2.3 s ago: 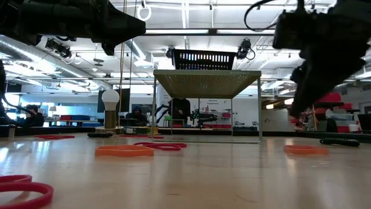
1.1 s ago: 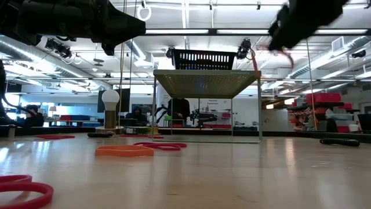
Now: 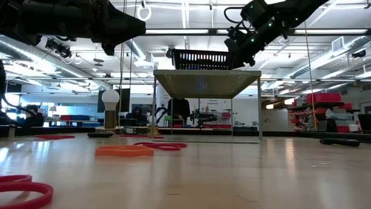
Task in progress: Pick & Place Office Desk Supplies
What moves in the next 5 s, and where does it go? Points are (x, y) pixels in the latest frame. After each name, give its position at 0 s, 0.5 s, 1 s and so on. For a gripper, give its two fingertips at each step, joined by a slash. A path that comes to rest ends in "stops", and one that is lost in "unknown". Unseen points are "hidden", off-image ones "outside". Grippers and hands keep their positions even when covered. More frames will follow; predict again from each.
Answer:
black plastic basket: (203, 61) (203, 61) (208, 59) (220, 54) (221, 57) (215, 61) (213, 61) (210, 61) (206, 61) stops
robot's left gripper: (146, 30)/(145, 25) (146, 30)/(145, 24) (146, 30)/(146, 25) (146, 30)/(146, 25) (146, 30)/(145, 24) (146, 30)/(145, 24) (146, 29)/(146, 24) (146, 29)/(145, 23) (149, 22)/(148, 16) (155, 30)/(155, 24) (153, 26)/(153, 25)
robot's right gripper: (219, 70)/(220, 71) (217, 51)/(221, 54) (225, 52)/(225, 52) (233, 57)/(233, 57) (235, 50)/(235, 50) (232, 33)/(232, 34) (251, 65)/(251, 65) (240, 78)/(241, 78) (236, 74)/(236, 74) (245, 62)/(245, 62) (252, 53)/(252, 53)

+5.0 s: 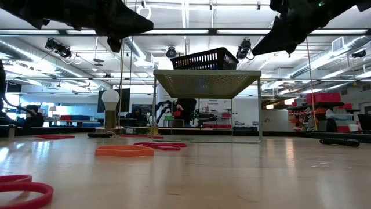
purple band: hidden hidden hidden hidden hidden hidden hidden hidden hidden (195, 45) (198, 59)
robot's left gripper: (153, 26)/(153, 25) (148, 23)/(148, 20) (146, 31)/(145, 29) (76, 84)/(71, 80) outside outside outside (107, 15)/(106, 14) (196, 9)/(196, 9) (199, 41)/(199, 40) (198, 52)/(201, 50)
robot's right gripper: (252, 53)/(252, 53) (256, 42)/(256, 43) (276, 41)/(276, 42) (280, 39)/(277, 42) (279, 38)/(277, 41) (279, 38)/(276, 41) (278, 36)/(275, 40) (277, 33)/(275, 37) (277, 33)/(275, 37) (275, 34)/(273, 37) (274, 35)/(271, 38)

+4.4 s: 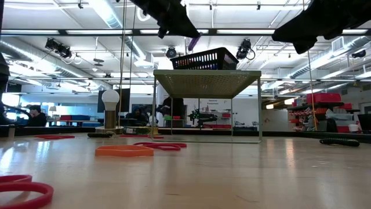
purple band: (194, 42) (197, 56) hidden hidden hidden hidden hidden hidden hidden hidden hidden
robot's left gripper: (199, 36)/(199, 36) (199, 52)/(201, 50) (191, 52)/(193, 51) (190, 60)/(190, 60) (190, 58)/(190, 58) (191, 56)/(191, 56) (193, 53)/(193, 53) (193, 48)/(193, 48) (182, 26)/(182, 26) (159, 43)/(159, 43) (147, 117)/(143, 115)
robot's right gripper: (275, 34)/(273, 37) (274, 35)/(271, 38) (274, 35)/(272, 38) (250, 33)/(250, 36) (218, 48)/(218, 49) (219, 51)/(219, 52) (220, 50)/(220, 51) (223, 52)/(223, 52) (238, 42)/(238, 43) (280, 38)/(280, 39) (286, 76)/(286, 77)

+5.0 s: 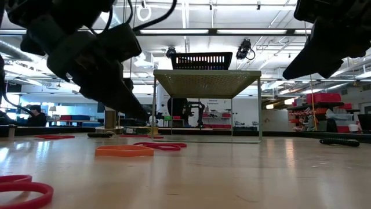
red rubber band: (161, 146) (166, 141) (171, 137) (189, 116) (197, 109) (195, 111) (200, 106) (221, 38) (220, 29) hidden hidden
robot's left gripper: (147, 117)/(143, 115) (158, 141)/(153, 146) (158, 143)/(158, 143) (201, 92)/(201, 92) (205, 84)/(205, 84) (205, 84)/(206, 83) (184, 67)/(184, 62) (153, 56)/(152, 50) (145, 70)/(146, 65) stops
robot's right gripper: (286, 76)/(286, 77) (284, 74)/(284, 74) (282, 70)/(281, 70) (256, 79)/(255, 85) (220, 79)/(223, 88) (218, 79)/(218, 81) (222, 70)/(222, 70) outside outside (223, 48)/(223, 48) (218, 66)/(222, 67)

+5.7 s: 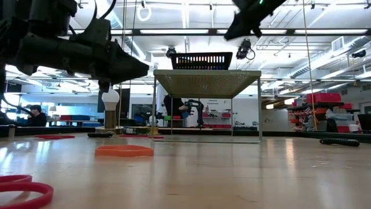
red rubber band: (55, 137) (55, 137) (55, 137) (55, 137) (55, 137) (53, 136) (64, 128) (95, 116) (146, 108) (189, 108) (194, 91)
robot's left gripper: (147, 73)/(148, 68) (135, 71)/(136, 67) (103, 94)/(104, 92) (56, 115)/(63, 115) (53, 133)/(59, 135) (51, 140)/(52, 141) (70, 112)/(70, 112) (95, 93)/(95, 92) (167, 66)/(167, 65) (199, 52)/(199, 52) (194, 39)/(196, 35)
robot's right gripper: (224, 39)/(226, 41) (243, 35)/(243, 36) (264, 35)/(264, 36) (266, 38)/(266, 39) (268, 36)/(267, 37) (268, 35)/(267, 36) (268, 34)/(267, 35) (268, 37)/(267, 38) (250, 49)/(248, 58) (198, 62)/(201, 76) (195, 61)/(195, 62)

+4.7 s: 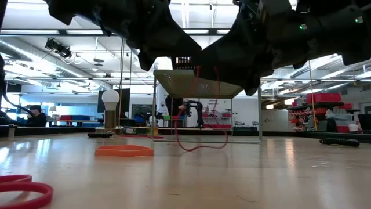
red rubber band: (201, 109) (191, 82) (213, 32) (213, 46) (213, 58) hidden hidden hidden hidden hidden hidden
robot's left gripper: (200, 51)/(200, 51) (182, 28)/(183, 20) (147, 41)/(147, 34) (130, 66)/(133, 61) stops
robot's right gripper: (193, 60)/(196, 72) (198, 49)/(198, 49) outside (217, 8)/(217, 8) (213, 55)/(213, 55) (212, 70)/(214, 70) (213, 59)/(221, 62) (248, 42)/(249, 42) (300, 70)/(300, 71) (338, 122)/(342, 122) (323, 141)/(328, 141)

